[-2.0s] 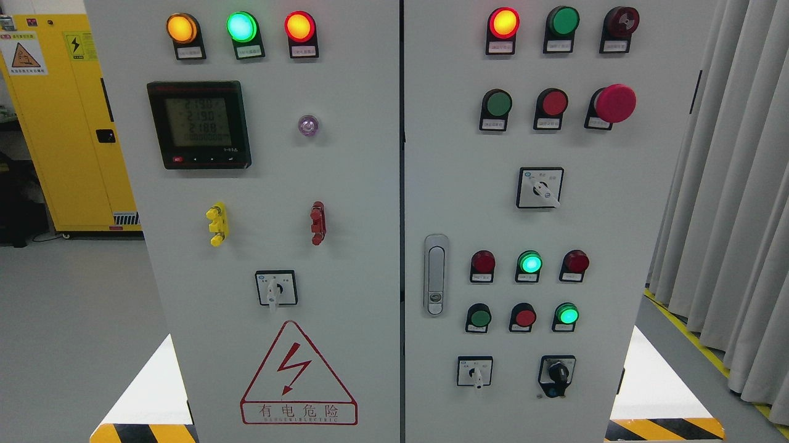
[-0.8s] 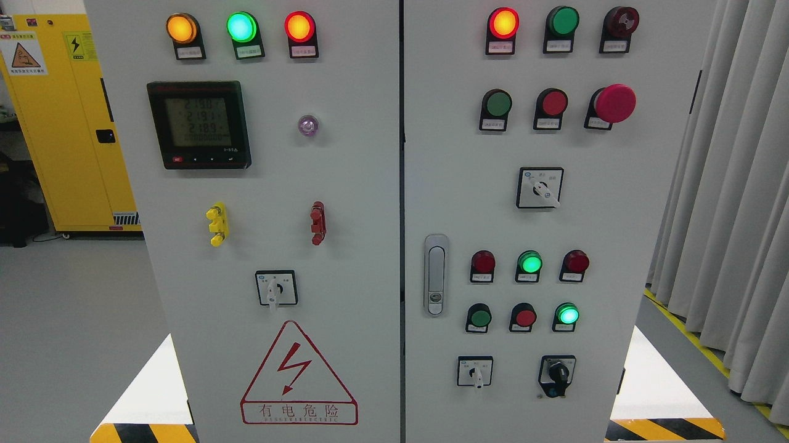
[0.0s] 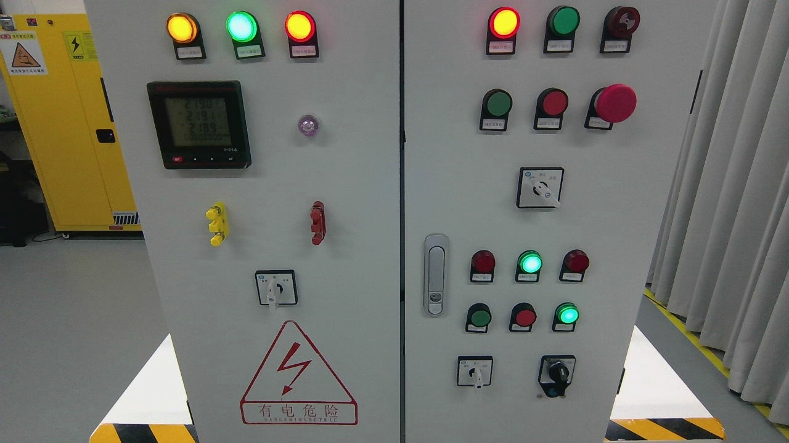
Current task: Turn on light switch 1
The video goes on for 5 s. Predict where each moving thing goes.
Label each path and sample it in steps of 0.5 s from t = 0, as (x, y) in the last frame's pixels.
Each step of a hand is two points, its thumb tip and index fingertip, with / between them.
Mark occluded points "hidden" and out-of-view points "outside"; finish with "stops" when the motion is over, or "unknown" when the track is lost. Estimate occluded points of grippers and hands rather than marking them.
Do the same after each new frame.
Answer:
grey robot hand: outside outside outside outside (226, 430)/(211, 432) (243, 389)/(227, 391) (256, 357)/(239, 361) (264, 334)/(246, 340) (268, 321)/(250, 327) (270, 314)/(251, 321) (272, 308)/(255, 316)

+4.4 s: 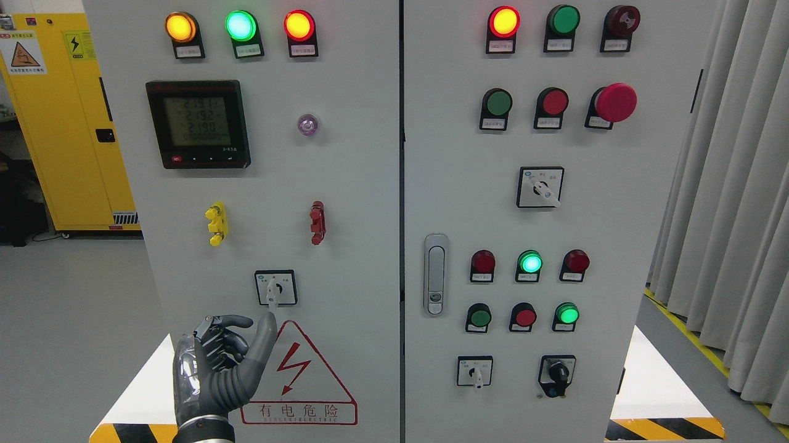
grey robot hand: (270, 315)/(250, 322) (272, 309)/(254, 317) (274, 304)/(258, 312) (277, 300)/(262, 308) (279, 297)/(265, 306) (282, 297)/(266, 306) (282, 295)/(266, 305) (281, 293)/(266, 304) stops

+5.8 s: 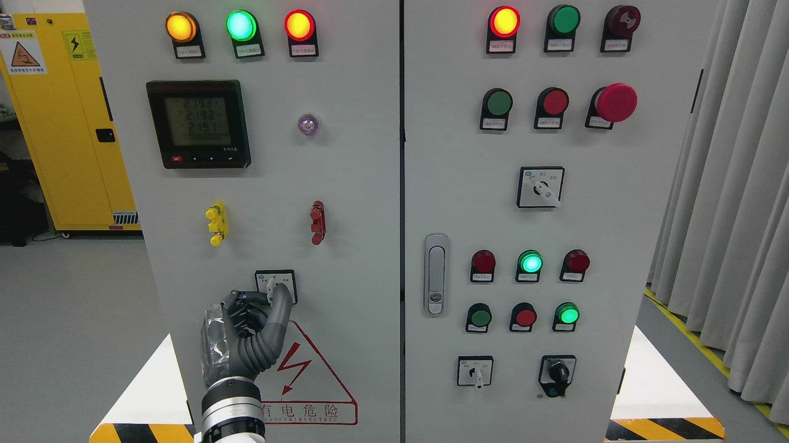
grey robot hand: (281, 287)/(268, 298) (279, 287)/(266, 298) (279, 287)/(266, 298) (278, 286)/(267, 298) (277, 285)/(268, 299) (276, 285)/(267, 303) (275, 284)/(265, 302) (278, 282)/(266, 301) (282, 283)/(269, 305) (275, 293)/(265, 313) (263, 334)/(252, 351)

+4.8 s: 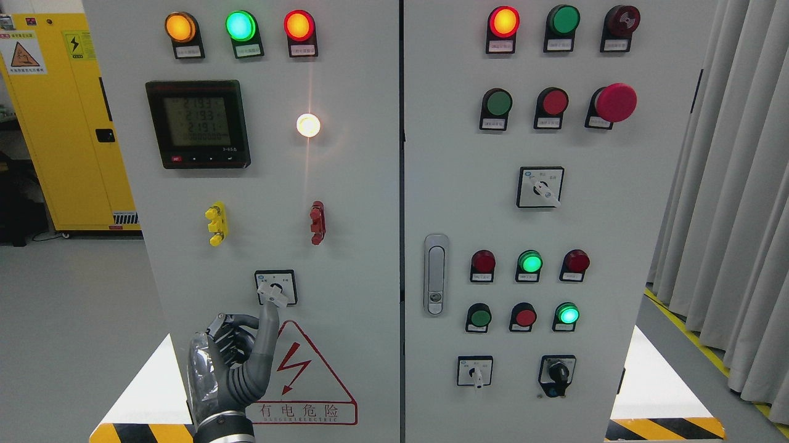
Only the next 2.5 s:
grey robot hand: (270, 303)/(259, 324) (253, 380)/(242, 391) outside outside outside outside

